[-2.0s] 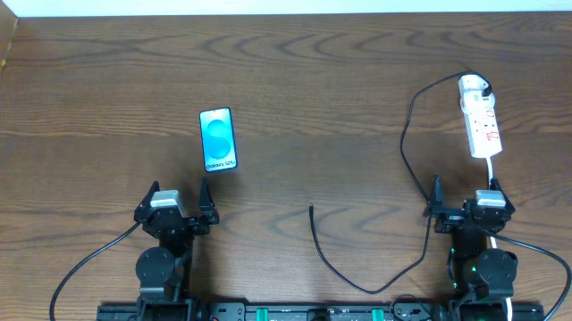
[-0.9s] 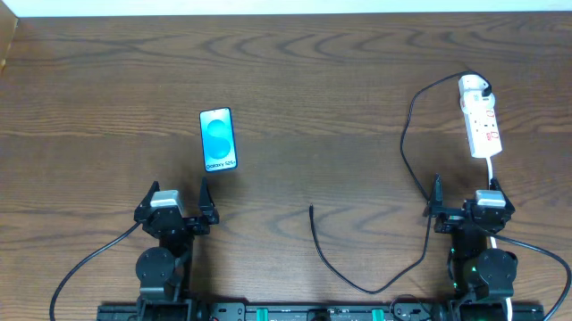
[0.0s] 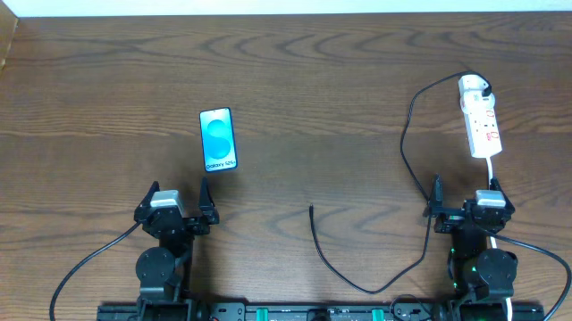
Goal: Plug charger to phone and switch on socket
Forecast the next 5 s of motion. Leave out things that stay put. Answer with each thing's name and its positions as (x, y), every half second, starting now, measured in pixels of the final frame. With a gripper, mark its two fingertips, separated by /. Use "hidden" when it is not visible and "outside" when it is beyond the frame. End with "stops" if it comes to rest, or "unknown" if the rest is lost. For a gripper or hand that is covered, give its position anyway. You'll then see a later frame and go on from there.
robot's left gripper: (159, 183)/(204, 180) (159, 183)/(204, 180) (159, 183)/(204, 180) (159, 183)/(204, 180) (159, 183)/(204, 180) (159, 183)/(204, 180) (159, 183)/(204, 180) (164, 186)/(207, 182) (161, 177)/(205, 173) (143, 141)/(193, 137) (144, 114)/(193, 110)

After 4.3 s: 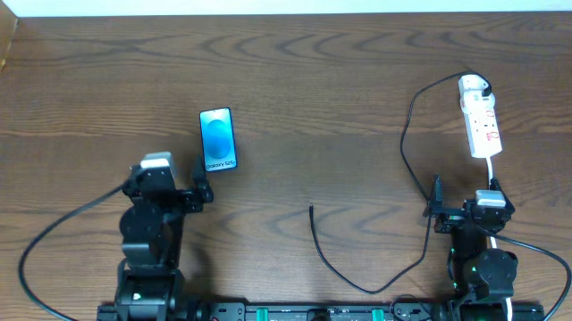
robot's left gripper: (152, 158)/(199, 154) (142, 121)/(192, 116) (142, 98)/(192, 95) (144, 87)/(194, 85) (162, 109)/(207, 106) (165, 112)/(208, 108) (164, 112)/(210, 108) (176, 121)/(219, 116) (189, 131)/(228, 126) (192, 132)/(231, 126) (196, 129)/(235, 122)

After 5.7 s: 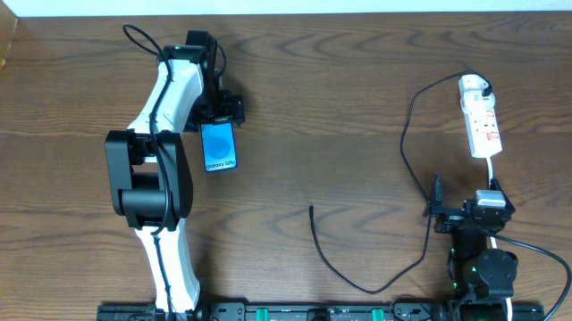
robot's left gripper: (200, 129)/(238, 123) (199, 134)/(237, 128) (201, 140)/(238, 133) (201, 140)/(238, 134) (201, 141)/(238, 134) (201, 141)/(238, 134) (202, 140)/(238, 134) (203, 140)/(237, 135) stops

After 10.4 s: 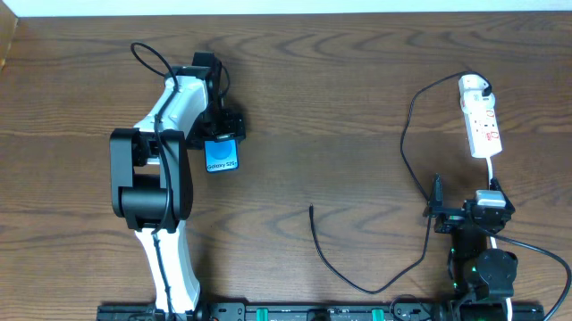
blue-screen smartphone: (220, 140) (220, 140) (220, 140) (220, 140) (220, 140) (220, 140) (220, 140) (219, 141) (219, 141) (217, 135) (212, 121)
robot's left gripper: (202, 147)/(238, 141) (203, 145)/(239, 139) (203, 146)/(239, 140) (203, 147)/(238, 141) (203, 147)/(238, 141) (203, 147)/(238, 141) (205, 147)/(236, 142) (207, 147)/(234, 143) (207, 147)/(234, 142) (205, 142)/(232, 138) (199, 125)/(228, 120)

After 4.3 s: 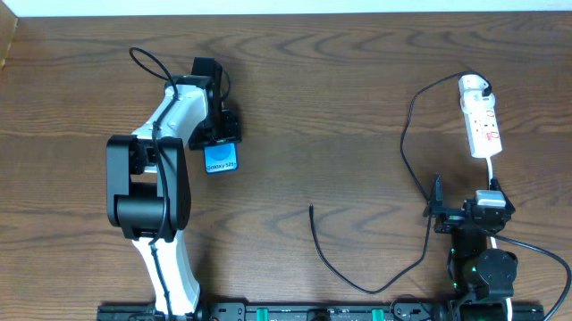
blue-screen smartphone: (219, 141) (214, 127) (231, 118) (260, 103) (283, 87) (286, 68) (287, 56) stops
robot's left gripper: (207, 146)/(234, 142) (199, 125)/(228, 120) (219, 123)/(247, 117) (263, 105)/(281, 94) (278, 95)/(290, 79) (281, 73)/(291, 53) (283, 67)/(288, 40) (285, 70)/(287, 38) stops

